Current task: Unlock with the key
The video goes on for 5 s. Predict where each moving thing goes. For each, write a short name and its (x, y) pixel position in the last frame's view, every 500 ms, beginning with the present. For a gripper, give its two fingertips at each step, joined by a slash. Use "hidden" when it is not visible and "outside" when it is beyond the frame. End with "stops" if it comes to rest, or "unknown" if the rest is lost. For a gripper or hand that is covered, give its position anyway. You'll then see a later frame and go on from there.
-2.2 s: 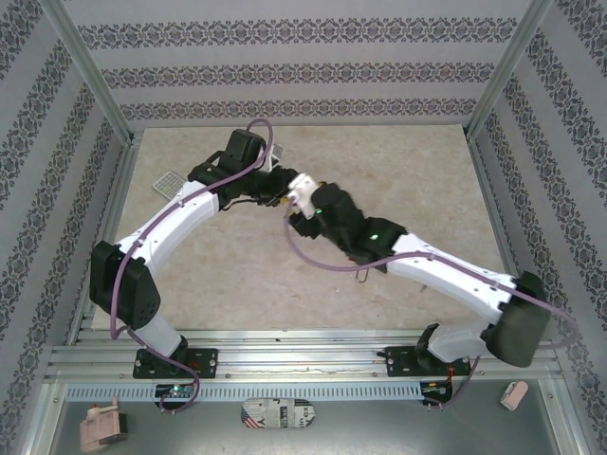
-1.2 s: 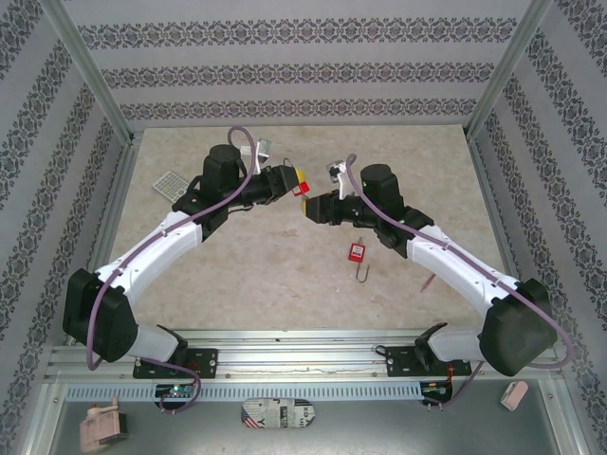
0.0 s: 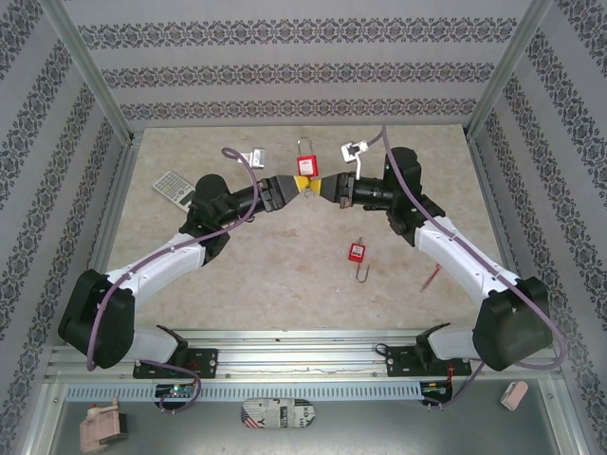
red padlock: (306, 162) (304, 173) (300, 182) hidden hidden (287, 193) (288, 191) (287, 194) (294, 192) (296, 188) (297, 184)
silver key with ring: (309, 189) (310, 193) (310, 197) hidden hidden (303, 205) (303, 203) (301, 207) (310, 205) stops
robot's left gripper: (301, 181)/(306, 181) (295, 180)/(309, 170) (288, 195)/(306, 180) (290, 199)/(304, 185) (293, 196)/(301, 188) (296, 194)/(303, 187) (298, 188)/(305, 184) (298, 192)/(302, 189) (306, 188)/(310, 186) (311, 184)/(313, 185) (312, 182)/(314, 183)
robot's right gripper: (311, 185)/(311, 185) (310, 191)/(310, 191) (308, 197)/(309, 196) (300, 204)/(301, 204) (301, 206)/(301, 205) (303, 206)/(303, 205) (303, 202)/(303, 201) (300, 202)/(306, 198) (315, 205)/(325, 197) (320, 188)/(323, 186) (316, 193)/(318, 191)

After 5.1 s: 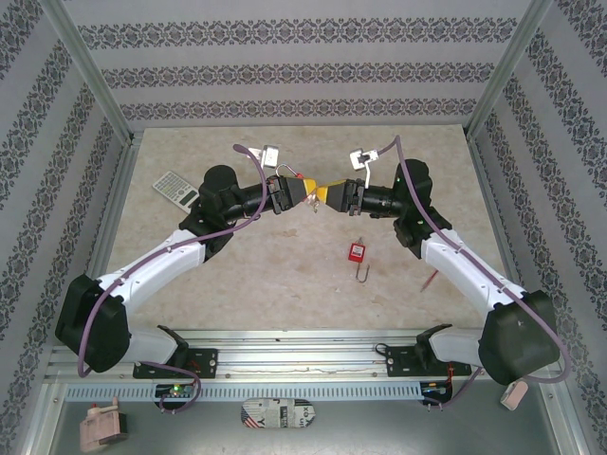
red padlock: (297, 184) (297, 181) (298, 179) (298, 179) (298, 181) (300, 186) (301, 195) (301, 200) (301, 203) stops
silver key with ring: (313, 201) (313, 198) (314, 196) (314, 198) (314, 200) (315, 205) (314, 210) (312, 215) (310, 219) (308, 223) (307, 224)
robot's left gripper: (312, 182)/(314, 183) (312, 180)/(314, 181) (313, 178)/(315, 178) (314, 175)/(317, 176) (315, 182)/(317, 184) (314, 181)/(318, 182) (310, 190)/(316, 188) (313, 201)/(319, 199) (313, 206)/(319, 204) (309, 208)/(315, 206) (309, 209)/(314, 207)
robot's right gripper: (316, 193)/(318, 191) (318, 198)/(321, 196) (314, 198)/(315, 197) (314, 194)/(314, 194) (313, 198)/(313, 198) (313, 197)/(313, 197) (311, 204)/(312, 204) (313, 211)/(321, 207) (312, 215)/(322, 208) (305, 221)/(315, 214) (306, 231)/(315, 222)

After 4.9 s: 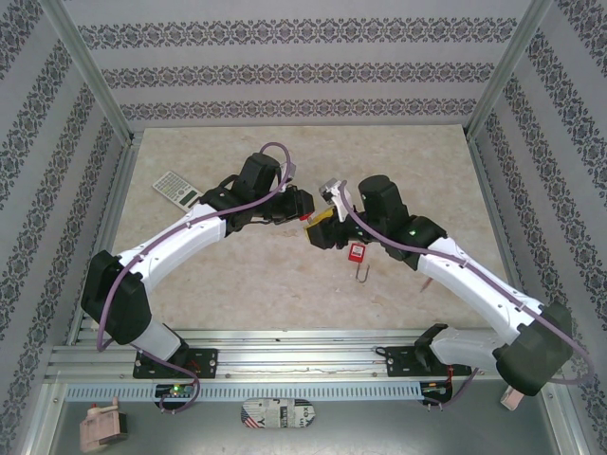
robot's right gripper: (305, 230)/(314, 222) (302, 233)/(312, 225) (301, 229)/(310, 222) (306, 223)/(312, 218) (308, 219)/(308, 219) (311, 216)/(316, 212) (302, 225)/(315, 213) (298, 232)/(313, 219) (300, 226)/(310, 218) (307, 222)/(307, 222) (307, 222)/(308, 222)

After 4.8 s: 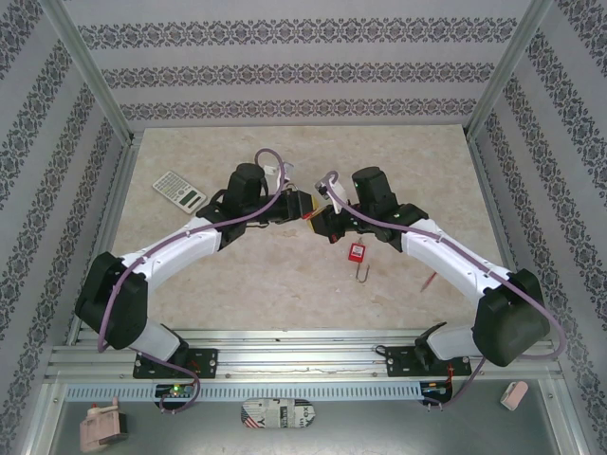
red padlock: (302, 207) (300, 209) (298, 207) (297, 210) (302, 220) (306, 226) (306, 226) (309, 227) (311, 228) (309, 226) (306, 222)
silver key with ring: (310, 223) (308, 225) (307, 227) (304, 232) (306, 243) (308, 248) (308, 249) (310, 249) (312, 252) hidden hidden
robot's left gripper: (313, 206)/(317, 205) (311, 207)/(314, 206) (310, 202)/(313, 204) (306, 213)/(309, 215) (312, 228)/(315, 231) (314, 232)/(318, 235) (314, 234)/(317, 237) (317, 234)/(320, 237) (321, 237)/(324, 241) (314, 230)/(327, 245) (311, 237)/(320, 245)
robot's right gripper: (309, 221)/(309, 221) (307, 223)/(307, 223) (313, 220)/(319, 215) (325, 201)/(335, 194) (307, 203)/(316, 196) (305, 202)/(312, 196) (302, 206)/(308, 202) (306, 218)/(311, 213) (305, 215)/(306, 214) (309, 207)/(310, 206) (311, 201)/(312, 201)

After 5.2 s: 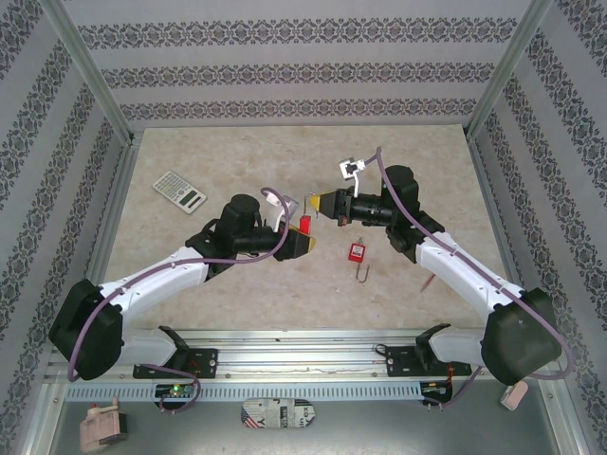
red padlock: (305, 221) (299, 229) (293, 236) (293, 246) (300, 256) (300, 257) (300, 257) (300, 257) (302, 253) stops
silver key with ring: hidden hidden hidden hidden (288, 271) (289, 272) (289, 272) (289, 272) hidden (286, 259) hidden
robot's left gripper: (307, 236)/(314, 241) (294, 232)/(303, 237) (281, 249)/(290, 252) (273, 251)/(293, 256) (274, 227)/(304, 232) (278, 240)/(300, 243) (279, 260)/(299, 264) (282, 255)/(302, 261) (278, 253)/(299, 258) (275, 233)/(301, 238) (274, 240)/(298, 246)
robot's right gripper: (312, 200)/(312, 200) (313, 204)/(313, 204) (303, 226)/(304, 226) (302, 235)/(303, 235) (314, 245)/(314, 245) (314, 244)/(314, 244) (314, 243)/(314, 244) (314, 244)/(315, 244) (316, 241)/(320, 243) (325, 232)/(336, 236) (326, 242)/(339, 245)

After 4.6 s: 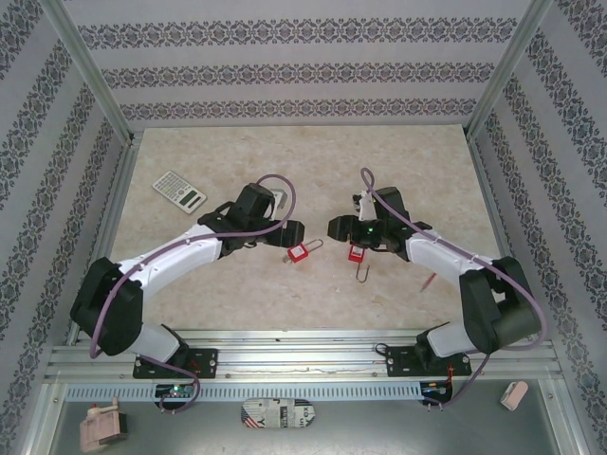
red padlock: (302, 251) (302, 251) (302, 251) (302, 251) (299, 247) (308, 253) (315, 258) (314, 258) (313, 259) (312, 264) (308, 265)
silver key with ring: (286, 259) hidden (286, 259) (286, 259) (285, 258) (292, 264) (297, 269) (296, 269) (295, 270) (294, 276) (289, 276)
robot's left gripper: (273, 228)/(299, 233) (273, 249)/(297, 257) (284, 243)/(305, 257) (289, 248)/(305, 260) (290, 249)/(299, 256) (295, 238)/(304, 245) (300, 265)/(309, 271) (297, 264)/(306, 271) (300, 258)/(309, 264) (300, 265)/(308, 271) (294, 265)/(303, 271)
robot's right gripper: (327, 231)/(339, 235) (326, 243)/(340, 246) (336, 241)/(350, 245) (341, 241)/(355, 245) (346, 239)/(360, 244) (345, 238)/(364, 243) (347, 241)/(367, 246) (347, 242)/(367, 248) (337, 243)/(354, 248) (336, 239)/(355, 245) (336, 237)/(356, 242)

